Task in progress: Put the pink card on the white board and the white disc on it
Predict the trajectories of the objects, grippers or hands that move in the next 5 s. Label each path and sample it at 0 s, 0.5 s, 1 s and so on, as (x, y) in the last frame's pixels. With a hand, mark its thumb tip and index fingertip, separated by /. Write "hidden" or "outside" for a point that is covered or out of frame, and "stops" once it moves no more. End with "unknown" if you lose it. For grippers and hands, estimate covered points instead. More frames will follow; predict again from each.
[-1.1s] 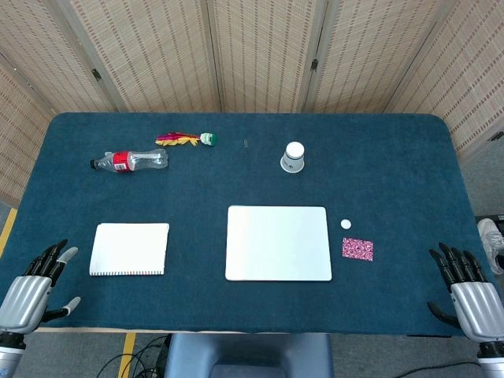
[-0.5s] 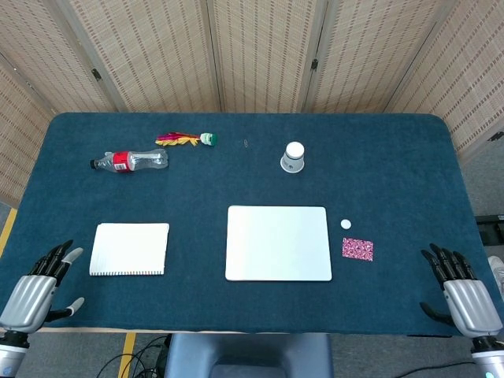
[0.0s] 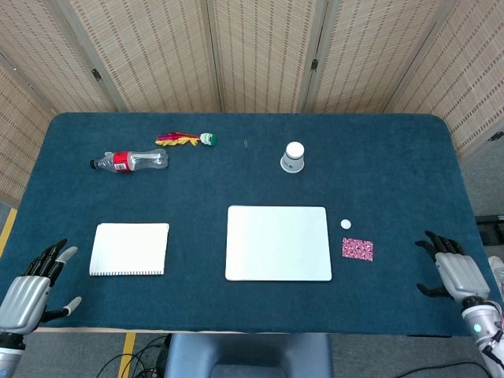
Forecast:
pink patterned card: (358, 249) (358, 249) (358, 249) (358, 249) (358, 249) (358, 249) (357, 249) (353, 247) (339, 240) (315, 236) (308, 238)
right robot hand: (418, 285)/(417, 243) (401, 266)/(398, 237) (388, 263)/(384, 233) (380, 267)/(375, 234) (372, 266)/(369, 234) (365, 263)/(363, 237) (363, 261)/(360, 238) (359, 259)/(357, 235) (348, 252)/(344, 228) (322, 246)/(316, 221) (320, 247)/(313, 210)

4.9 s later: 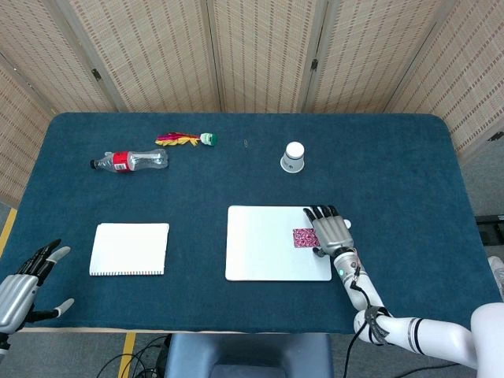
small white disc: (346, 224) (346, 224) (346, 224) (346, 224) (346, 224) (346, 224) (341, 224) (325, 230) (311, 235) stops
right robot hand: (314, 249)/(306, 210) (345, 242)/(341, 210) (354, 234)/(350, 212) (350, 235)/(346, 213) (348, 233)/(345, 216) (347, 232)/(345, 217) (344, 233)/(341, 217) (328, 238)/(324, 222) (313, 243)/(309, 227) (322, 242)/(313, 201) (398, 270)/(399, 223)

